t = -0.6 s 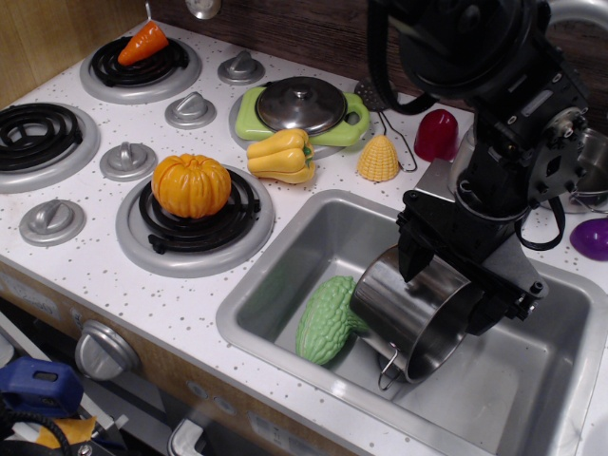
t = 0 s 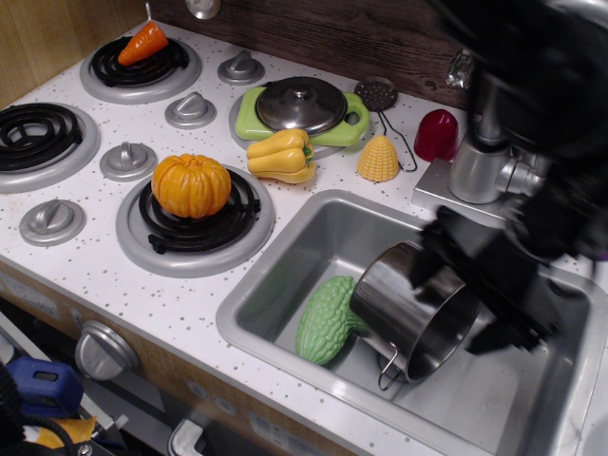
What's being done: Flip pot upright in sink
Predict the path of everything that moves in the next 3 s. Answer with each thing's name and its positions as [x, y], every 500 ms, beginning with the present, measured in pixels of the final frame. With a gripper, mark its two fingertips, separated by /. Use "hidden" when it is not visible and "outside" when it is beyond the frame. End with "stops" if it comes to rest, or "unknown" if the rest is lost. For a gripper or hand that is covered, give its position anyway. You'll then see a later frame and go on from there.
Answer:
steel pot with wire handles: [415, 313] [415, 313] [413, 311] [406, 306] [421, 315] [458, 341] [465, 325]
black robot gripper: [414, 286]/[469, 351] [408, 287]/[444, 352] [397, 285]/[419, 339] [376, 276]/[394, 307] [368, 287]/[381, 304] [380, 318]/[392, 327] [387, 304]/[398, 313]

